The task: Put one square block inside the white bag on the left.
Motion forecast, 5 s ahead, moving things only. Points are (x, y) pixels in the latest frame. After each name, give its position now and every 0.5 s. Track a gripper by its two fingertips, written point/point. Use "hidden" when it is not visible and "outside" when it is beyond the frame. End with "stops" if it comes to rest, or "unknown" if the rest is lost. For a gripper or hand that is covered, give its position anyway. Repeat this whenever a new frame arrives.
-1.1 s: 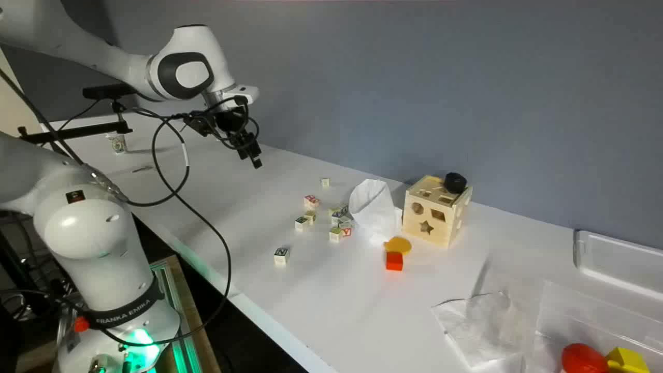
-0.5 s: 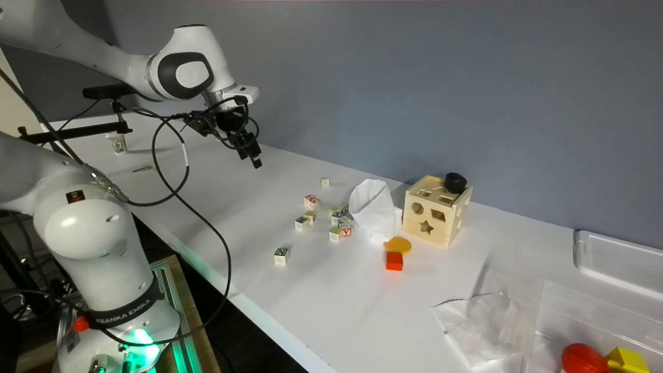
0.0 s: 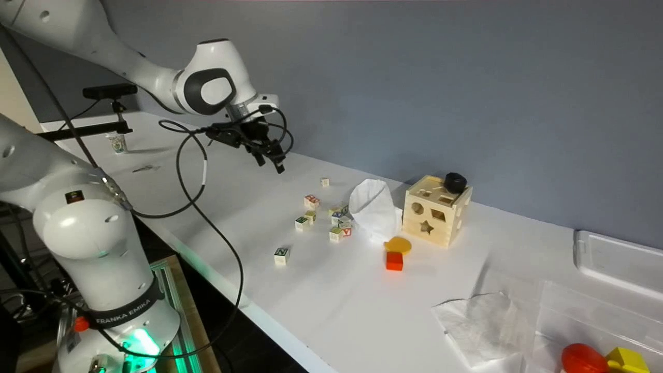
small wooden letter block: (301, 224) (301, 224) (301, 224) (301, 224) (301, 224) (301, 224) (302, 222) (302, 217) (316, 196) (334, 187) (351, 184)
gripper: (280, 171)/(263, 165) (297, 190)/(275, 183) (298, 207)/(275, 199) (300, 216)/(278, 209) (304, 218)/(283, 210) (308, 224)/(287, 216) (311, 227)/(295, 221) (309, 220)/(302, 218) (320, 194)/(313, 191) (345, 183)/(338, 180) (360, 178)/(352, 175)

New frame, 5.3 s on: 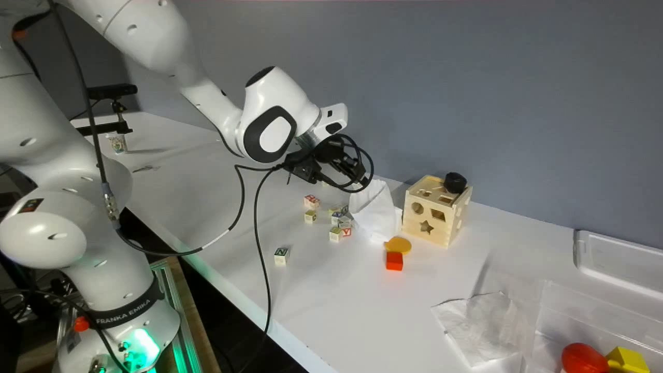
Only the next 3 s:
small wooden letter block: (363, 181) (366, 190) (370, 193) (369, 197) hidden hidden hidden
gripper: (365, 182)/(357, 179) (368, 193)/(361, 190) (373, 195)/(366, 192) (375, 197)/(367, 194) (379, 195)/(361, 188) (363, 180)/(344, 171) (339, 177)/(325, 167)

